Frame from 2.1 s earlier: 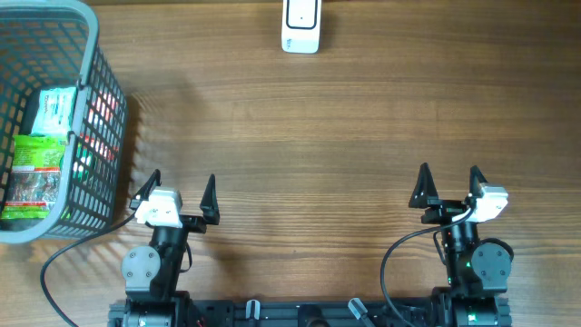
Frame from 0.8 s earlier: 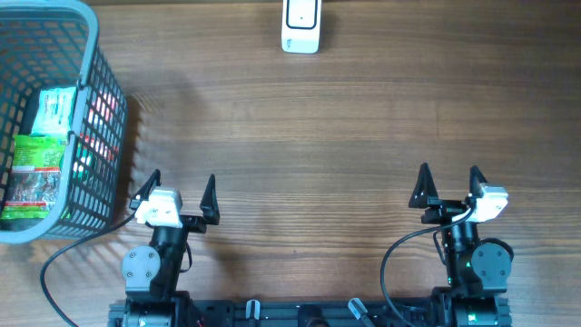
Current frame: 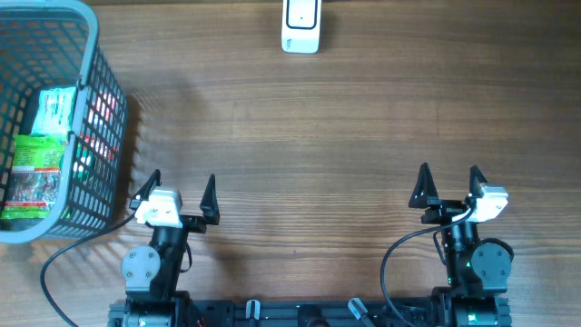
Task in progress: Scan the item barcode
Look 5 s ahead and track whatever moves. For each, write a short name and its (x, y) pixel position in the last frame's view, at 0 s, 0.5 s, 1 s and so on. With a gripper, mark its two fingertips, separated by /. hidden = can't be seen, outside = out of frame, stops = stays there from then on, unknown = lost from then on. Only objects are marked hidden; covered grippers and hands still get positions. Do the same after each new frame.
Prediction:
robot's left gripper: (164, 170)/(212, 176) (164, 170)/(212, 176) (167, 163)/(217, 177) (158, 145)/(211, 160) (149, 94)/(205, 109) (76, 65)/(138, 49) (11, 160)/(21, 106) (14, 167)/(21, 114) (53, 179)/(59, 134) (81, 174)/(92, 131) (83, 184)/(96, 143)

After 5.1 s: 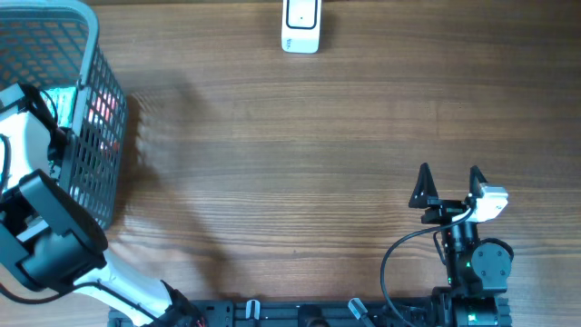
small jar with green lid: hidden hidden (35, 113) (65, 92) (190, 102) (282, 123) (316, 146) (327, 150) stops
robot's left gripper: (86, 185)/(99, 144) (92, 178)/(99, 154) (19, 127)/(23, 94) (56, 77)/(61, 44) (237, 86)/(262, 68) (278, 118)/(302, 105) (311, 154)/(333, 143) (320, 153)/(346, 138) (266, 91)/(316, 66) outside (25, 177)/(41, 137)

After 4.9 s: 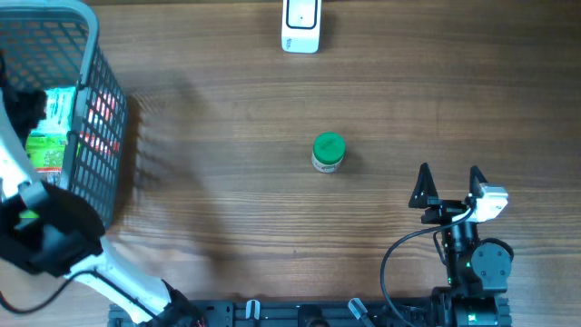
small jar with green lid: (329, 152) (329, 152) (329, 152) (329, 152) (329, 152) (329, 152) (329, 152) (337, 153) (342, 153) stops
green candy bag: (34, 177) (34, 177) (26, 186) (36, 150) (70, 72) (264, 110) (286, 153) (290, 159) (294, 163) stops
robot's left gripper: (26, 163)/(38, 119) (51, 192)/(87, 165) (45, 195)/(50, 193) (42, 123)/(42, 123) (100, 41)/(100, 41) (275, 124)/(275, 124) (288, 163)/(288, 163) (240, 147)/(254, 147) (203, 102)/(235, 119) (111, 63)/(168, 68) outside/(20, 38)

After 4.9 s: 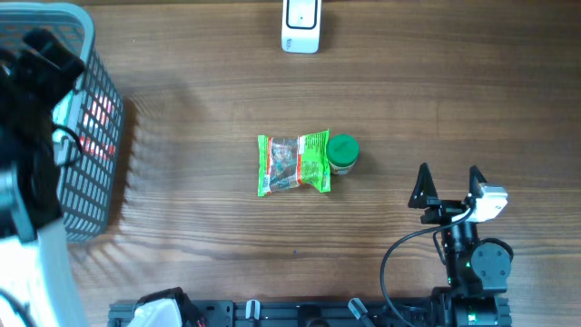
small jar with green lid: (342, 153) (342, 153) (342, 153) (342, 153) (342, 153) (342, 153) (346, 156) (351, 158) stops
light teal wipes packet: (50, 115) (50, 115) (50, 115) (50, 115) (39, 90) (144, 85) (188, 102) (232, 120) (258, 130) stops
red stick sachet: (93, 146) (93, 146) (93, 146) (93, 146) (84, 156) stops
robot's left gripper: outside/(46, 32) outside/(12, 87) (31, 136)/(42, 94) (49, 143)/(59, 105) (42, 106)/(42, 106) (142, 100)/(142, 100) (262, 131)/(262, 131) (251, 133)/(251, 133) (208, 68)/(218, 62) outside/(3, 99) (59, 166)/(83, 129)

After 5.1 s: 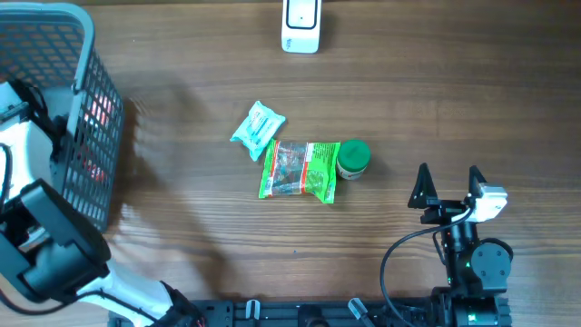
red stick sachet: (84, 156) (83, 160) (146, 76) (378, 85) (405, 136) (402, 144) stops
small red and white pack: (97, 111) (97, 111) (97, 111) (97, 111) (97, 111) (97, 111) hidden (97, 111) (97, 111) (120, 118) (177, 135)
robot's left gripper: (60, 166)/(86, 131) (84, 167)/(84, 167) (154, 10)/(154, 10) (407, 101)/(407, 101) (410, 138)/(410, 138) (394, 114)/(409, 113) (128, 60)/(156, 47) (1, 137)/(11, 88) (96, 136)/(103, 102) (96, 122)/(96, 121) (121, 86)/(121, 86)

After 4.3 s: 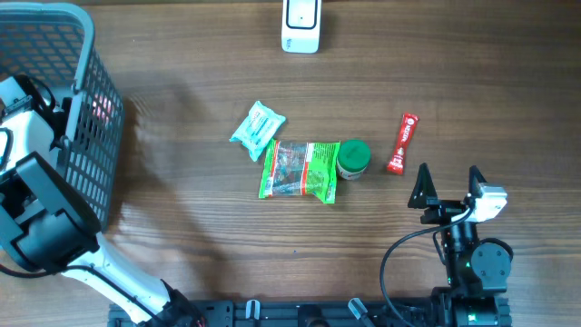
small red and white pack: (97, 111) (154, 128) (211, 145) (253, 164) (245, 175) stops
robot's left gripper: (105, 122)/(106, 117) (6, 87)/(6, 86) (241, 124)/(241, 124) (247, 176)/(247, 176) (182, 78)/(225, 50) (14, 4)/outside outside/(42, 158) outside/(69, 292) outside/(78, 291) outside/(95, 297) outside/(95, 297)
robot's right gripper: (423, 164)/(470, 167) (424, 164)/(470, 167) (423, 164)/(470, 167) (423, 164)/(470, 167) (423, 164)/(470, 167) (424, 164)/(470, 167) (386, 186)/(395, 183) (412, 168)/(444, 188) (366, 117)/(401, 149) (339, 142)/(374, 168) (335, 156)/(361, 177)

